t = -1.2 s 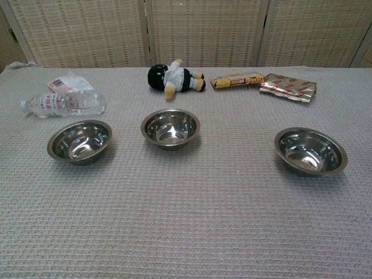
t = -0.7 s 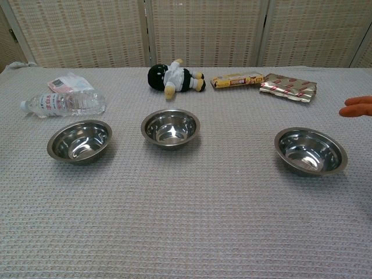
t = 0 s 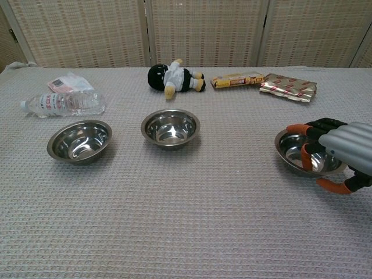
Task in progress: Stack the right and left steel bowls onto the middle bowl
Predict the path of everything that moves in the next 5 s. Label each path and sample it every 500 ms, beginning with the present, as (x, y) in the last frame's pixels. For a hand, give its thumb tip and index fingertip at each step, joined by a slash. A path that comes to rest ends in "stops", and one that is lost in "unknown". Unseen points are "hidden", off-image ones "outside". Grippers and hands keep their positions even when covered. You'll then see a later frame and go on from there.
steel bowl: (311, 152) (286, 144) (229, 126) (175, 113) (166, 126) stops
steel bowl: (80, 142) (80, 142) (80, 142) (80, 142) (80, 142) (80, 142) (80, 142) (80, 142) (91, 123) (123, 109) (162, 115)
right robot hand: (317, 181)/(309, 170) (302, 158)/(300, 154) (244, 137)/(242, 133) (186, 125)/(180, 113) (185, 140)/(165, 90) (244, 140)/(230, 65) outside outside outside outside outside
left robot hand: outside outside outside outside outside outside (44, 174)/(70, 134) (67, 167)/(75, 155) (81, 145)/(82, 139) (112, 130)/(112, 124) (148, 132)/(159, 113)

